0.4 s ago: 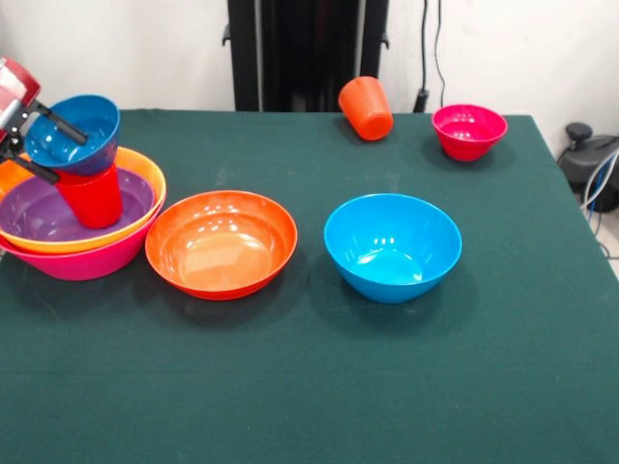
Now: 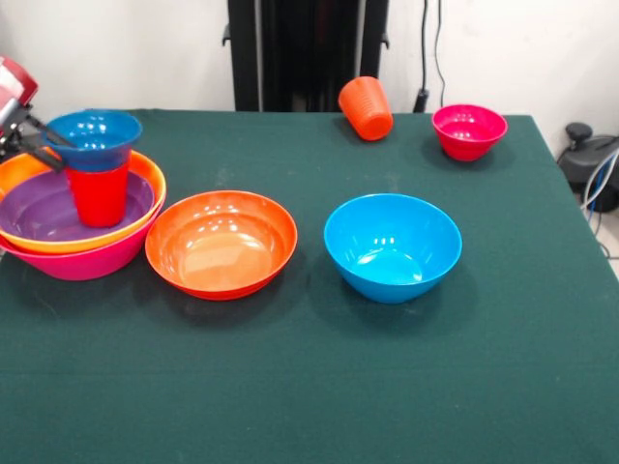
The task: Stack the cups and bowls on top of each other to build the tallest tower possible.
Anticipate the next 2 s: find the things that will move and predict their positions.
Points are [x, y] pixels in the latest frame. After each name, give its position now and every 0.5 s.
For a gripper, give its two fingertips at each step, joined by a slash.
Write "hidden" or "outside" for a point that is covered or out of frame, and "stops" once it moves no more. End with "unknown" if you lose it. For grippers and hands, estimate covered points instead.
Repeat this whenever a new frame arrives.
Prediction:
small dark blue bowl: [92, 140] [84, 139] [74, 136] [66, 137] [63, 138]
gripper: [72, 156]/[72, 156] [65, 155]/[65, 155] [53, 150]/[53, 150] [45, 152]/[45, 152] [45, 152]/[45, 152]

